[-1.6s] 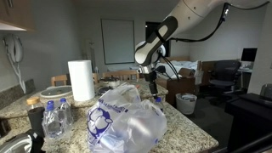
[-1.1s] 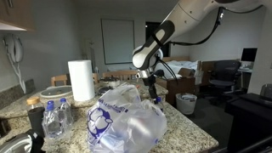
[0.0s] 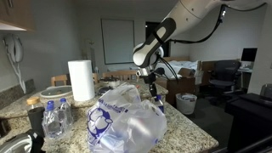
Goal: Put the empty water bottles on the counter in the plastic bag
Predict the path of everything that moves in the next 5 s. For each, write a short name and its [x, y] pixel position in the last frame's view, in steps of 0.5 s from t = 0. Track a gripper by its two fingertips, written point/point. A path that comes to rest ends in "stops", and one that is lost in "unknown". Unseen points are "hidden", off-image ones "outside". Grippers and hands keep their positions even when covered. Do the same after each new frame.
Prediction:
clear water bottle with blue cap: [159, 110] [151, 102] [142, 98] [133, 99] [124, 100] [125, 114] [128, 121] [132, 117] [134, 115] [136, 113] [137, 112]
white plastic bag with blue print: [126, 123] [126, 122] [125, 122] [123, 123] [121, 123] [121, 124] [117, 124] stops
gripper: [157, 99]/[157, 101] [155, 90]/[154, 91] [138, 84]/[136, 86] [127, 80]/[124, 81] [127, 86]/[123, 87] [125, 100]/[123, 101] [120, 101]/[116, 102] [123, 98]/[118, 101] [125, 91]/[117, 92] [130, 80]/[119, 79] [138, 84]/[125, 82]

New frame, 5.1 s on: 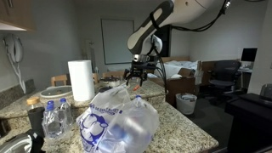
clear water bottle with blue cap: [138, 112] [138, 112] [138, 112] [138, 112] [137, 112] [137, 112] [136, 112] [136, 112] [136, 112] [137, 109] [138, 103]
gripper: [140, 86]/[127, 85] [146, 95]/[132, 97] [149, 96]/[135, 97] [145, 95]/[133, 96] [140, 101]/[133, 101] [138, 100]/[133, 100] [139, 100]/[130, 100] [138, 102]/[129, 102] [137, 102]/[132, 102] [138, 99]/[133, 99] [143, 91]/[137, 90]

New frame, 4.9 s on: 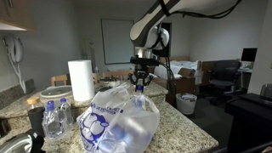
clear water bottle with blue cap: [139, 102] [135, 103] [132, 104] [128, 107] [125, 112] [126, 118] [126, 130] [128, 132] stops
gripper: [142, 92]/[136, 92] [148, 80]/[141, 78] [143, 84]/[137, 84] [130, 96]/[125, 95] [132, 101]/[126, 101] [134, 95]/[123, 96] [133, 93]/[122, 94] [134, 88]/[123, 89] [152, 82]/[142, 82] [174, 82]/[165, 87] [176, 80]/[168, 86]

